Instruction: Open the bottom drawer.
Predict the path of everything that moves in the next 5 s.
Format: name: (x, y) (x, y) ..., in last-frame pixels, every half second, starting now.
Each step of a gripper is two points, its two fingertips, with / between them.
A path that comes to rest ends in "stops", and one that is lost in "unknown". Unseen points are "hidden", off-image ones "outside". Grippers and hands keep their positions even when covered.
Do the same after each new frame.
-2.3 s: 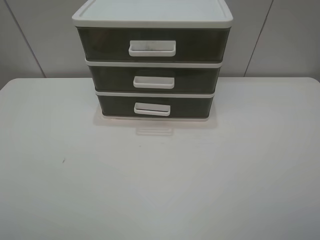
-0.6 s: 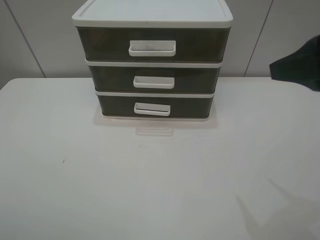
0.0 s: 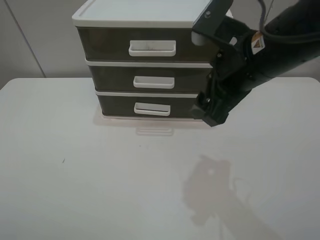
black robot gripper: (193, 112)/(211, 125) (173, 127)/(189, 140) (154, 142)/(168, 154) (153, 143)/(165, 155) (157, 138)/(169, 151) (159, 137)/(170, 151) (158, 139)/(169, 153) (156, 139)/(167, 152) (156, 124)/(165, 149) (156, 120)/(166, 149) (160, 126)/(172, 156)

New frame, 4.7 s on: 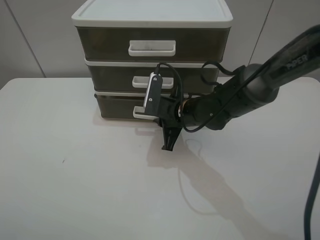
smoky translucent drawer with white handle: (154, 93) (156, 100) (157, 101) (157, 104) (156, 106) (155, 110) (155, 114) (153, 120) (153, 124) (153, 128) (154, 131)
black robot gripper: (157, 121)/(167, 149) (161, 129)/(175, 159) (165, 130)/(180, 160) (165, 134)/(180, 164) (163, 138)/(177, 169) (161, 144)/(175, 174) (160, 151)/(175, 182) (157, 160)/(172, 192) (157, 166)/(172, 198) (156, 173)/(172, 207) (158, 177)/(175, 210)

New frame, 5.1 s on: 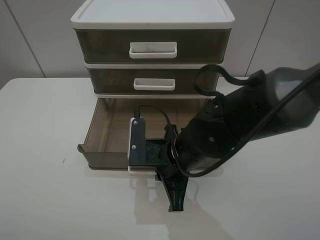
black robot gripper: (158, 177)/(175, 211) (164, 193)/(181, 216) (162, 178)/(180, 201) (158, 156)/(178, 180) (212, 115)/(222, 128) outside outside outside outside outside outside

